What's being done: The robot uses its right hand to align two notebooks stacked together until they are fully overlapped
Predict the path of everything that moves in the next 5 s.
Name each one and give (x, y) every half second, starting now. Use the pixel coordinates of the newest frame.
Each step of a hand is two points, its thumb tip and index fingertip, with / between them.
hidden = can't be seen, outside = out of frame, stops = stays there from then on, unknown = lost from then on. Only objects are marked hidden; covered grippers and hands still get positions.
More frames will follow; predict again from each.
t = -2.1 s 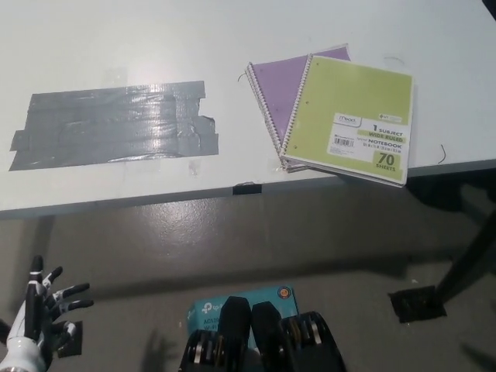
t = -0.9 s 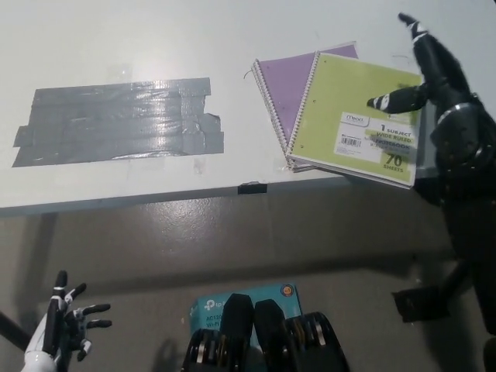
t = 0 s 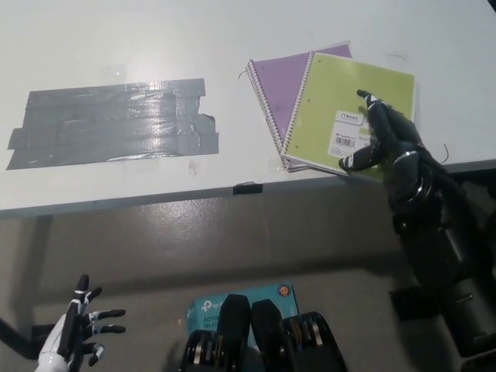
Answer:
green spiral notebook: (354, 116) (350, 107) (355, 107) (350, 113) (341, 120) (341, 120) (345, 117) (340, 122) (340, 123) (343, 125) (347, 127)
left hand: (85, 276)/(101, 289) (91, 287)/(108, 298) (95, 285)/(112, 295) (97, 286)/(112, 296) (99, 287)/(114, 297) (102, 288)/(118, 298) (105, 290)/(122, 299) (106, 295)/(124, 305) (106, 302)/(125, 314) (105, 306)/(129, 321) (105, 307)/(133, 325)
right hand: (340, 164)/(357, 91) (324, 153)/(346, 109) (336, 153)/(339, 123) (348, 164)/(339, 135) (353, 173)/(337, 145) (364, 174)/(342, 144) (377, 174)/(351, 141) (373, 178)/(347, 146) (370, 178)/(347, 146) (371, 189)/(350, 149) (370, 197)/(349, 155)

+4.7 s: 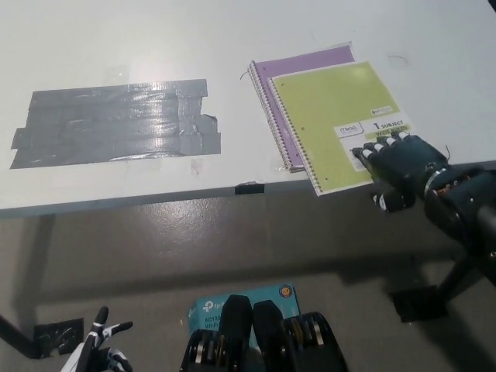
green spiral notebook: (346, 126) (348, 128) (348, 128) (348, 128) (347, 129) (346, 130) (339, 127) stops
left hand: (105, 307)/(132, 324) (105, 308)/(133, 326) (105, 312)/(134, 331) (106, 315)/(136, 334) (114, 315)/(144, 335) (122, 315)/(150, 334) (124, 312)/(152, 330) (124, 309)/(155, 329) (126, 307)/(161, 330) (129, 307)/(166, 332) (131, 306)/(170, 331)
right hand: (372, 196)/(352, 150) (369, 197)/(347, 159) (358, 180)/(341, 138) (349, 169)/(336, 124) (348, 182)/(335, 134) (346, 192)/(332, 143) (339, 188)/(322, 136) (339, 187)/(316, 135) (339, 185)/(313, 132) (339, 184)/(305, 127) (339, 185)/(300, 125)

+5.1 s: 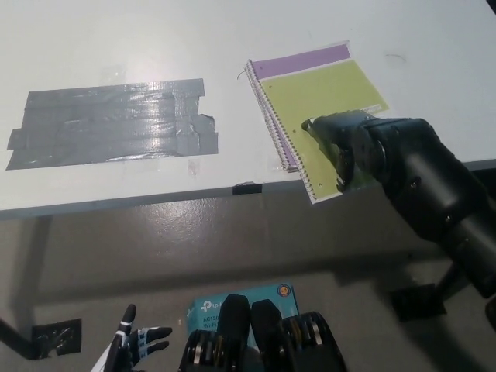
green spiral notebook: (339, 126) (345, 127) (348, 126) (348, 126) (348, 126) (348, 126) (348, 126) (348, 126) (349, 126) (351, 121) (341, 117)
left hand: (133, 305)/(172, 330) (140, 305)/(180, 334) (146, 307)/(185, 337) (141, 308)/(180, 337) (136, 305)/(176, 336) (136, 305)/(175, 336) (140, 303)/(179, 334) (144, 301)/(183, 332) (149, 297)/(187, 329) (154, 296)/(192, 330) (164, 293)/(199, 328)
right hand: (339, 186)/(302, 126) (346, 181)/(317, 115) (343, 162)/(316, 95) (368, 130)/(338, 49) (442, 167)/(398, 82) (411, 194)/(374, 119) (390, 199)/(358, 125) (385, 211)/(352, 141) (373, 220)/(339, 152) (370, 216)/(335, 150) (358, 209)/(322, 145)

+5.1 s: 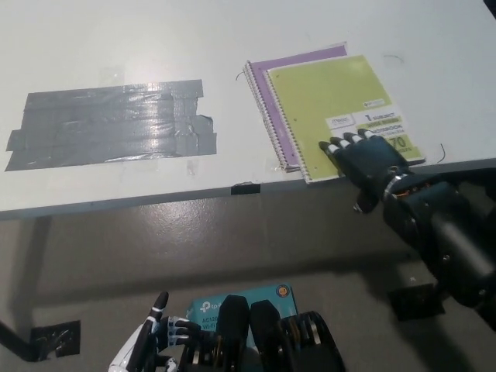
green spiral notebook: (339, 117) (332, 113) (332, 113) (330, 111) (328, 108) stops
left hand: (165, 293)/(200, 328) (167, 292)/(202, 329) (170, 295)/(210, 334) (171, 297)/(215, 336) (173, 298)/(217, 336) (174, 300)/(217, 335) (174, 304)/(216, 335) (171, 306)/(214, 335) (170, 309)/(213, 342) (172, 310)/(214, 343) (178, 309)/(217, 341)
right hand: (356, 208)/(319, 144) (346, 202)/(308, 140) (346, 202)/(308, 140) (345, 198)/(305, 137) (345, 191)/(303, 135) (345, 187)/(301, 133) (343, 186)/(298, 133) (339, 182)/(293, 126) (341, 140)/(313, 95) (334, 123)/(323, 71) (323, 142)/(316, 78)

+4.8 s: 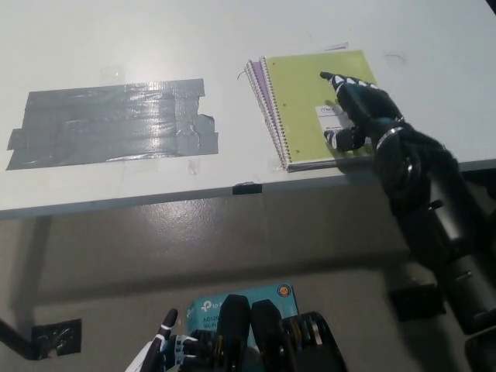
green spiral notebook: (330, 105) (331, 105) (333, 99) (335, 98) (342, 100) (338, 102) (329, 104) (318, 104) stops
left hand: (174, 310)/(215, 343) (184, 307)/(219, 337) (190, 308)/(223, 338) (191, 305)/(222, 339) (190, 306)/(220, 339) (191, 306)/(220, 339) (192, 306)/(219, 339) (192, 307)/(219, 339) (190, 309)/(218, 341) (187, 316)/(216, 350) (182, 328)/(213, 364)
right hand: (325, 134)/(321, 74) (319, 154)/(308, 84) (323, 149)/(329, 106) (326, 149)/(331, 121) (341, 151)/(344, 126) (342, 156)/(342, 130) (336, 161)/(333, 134) (327, 161)/(322, 135) (324, 162)/(320, 135) (315, 165)/(319, 123) (317, 145)/(328, 79)

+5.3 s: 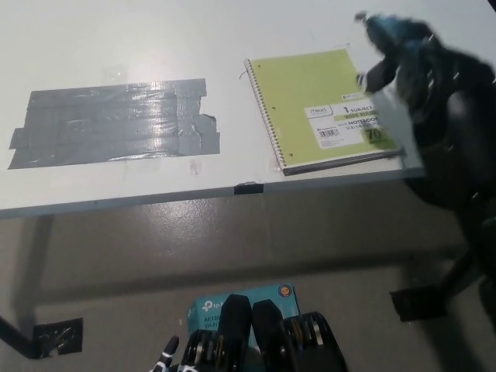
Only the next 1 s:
left hand: (175, 337)/(208, 370) (165, 342)/(196, 370) (158, 343)/(190, 370)
right hand: (360, 77)/(356, 17) (424, 8)/(453, 0) outside

